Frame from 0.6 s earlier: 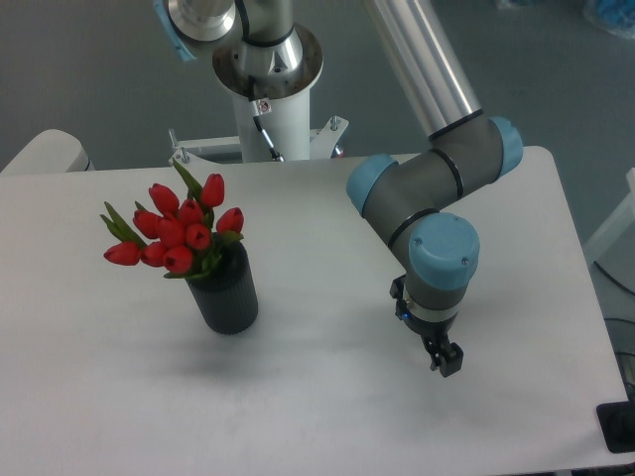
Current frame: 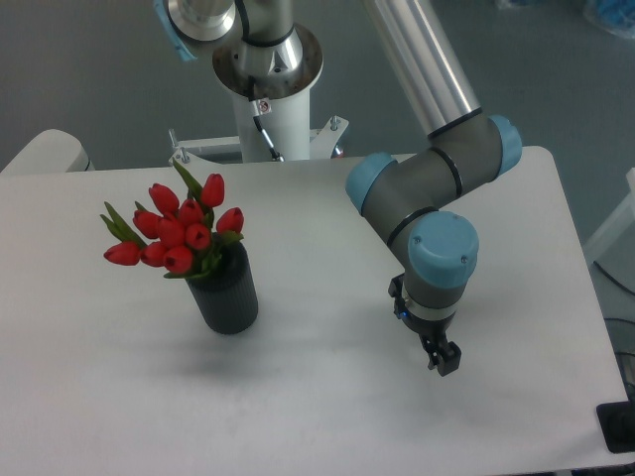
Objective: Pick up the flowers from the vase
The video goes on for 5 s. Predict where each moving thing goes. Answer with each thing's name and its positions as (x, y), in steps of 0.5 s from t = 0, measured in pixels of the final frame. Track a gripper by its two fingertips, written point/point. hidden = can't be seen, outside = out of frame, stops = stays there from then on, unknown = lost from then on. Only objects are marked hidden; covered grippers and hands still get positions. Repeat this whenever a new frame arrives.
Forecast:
red tulip bouquet: (181, 231) (181, 231) (181, 231) (181, 231) (181, 231) (181, 231) (177, 230) (176, 229) (178, 225) (181, 220) (190, 214)
gripper: (431, 361)/(402, 315) (406, 340)/(372, 296) (340, 288)/(305, 242) (288, 263)/(255, 216) (245, 269)/(213, 219) (221, 278)/(193, 227) (199, 279)/(173, 228) (186, 262)/(182, 254) (188, 260)/(184, 252) (189, 254)/(184, 247) (191, 251)/(185, 244)

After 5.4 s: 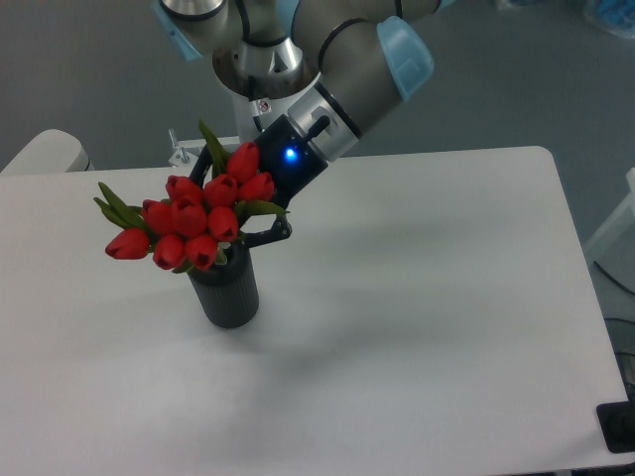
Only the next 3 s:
red tulip bouquet: (196, 211) (211, 203) (232, 198) (276, 190) (348, 226) (400, 278) (426, 298)
gripper: (193, 249)/(186, 241) (200, 240)/(192, 232) (209, 234)/(201, 225) (252, 240)/(243, 231) (347, 281)/(337, 274) (421, 311)/(413, 307) (447, 311)/(441, 307)

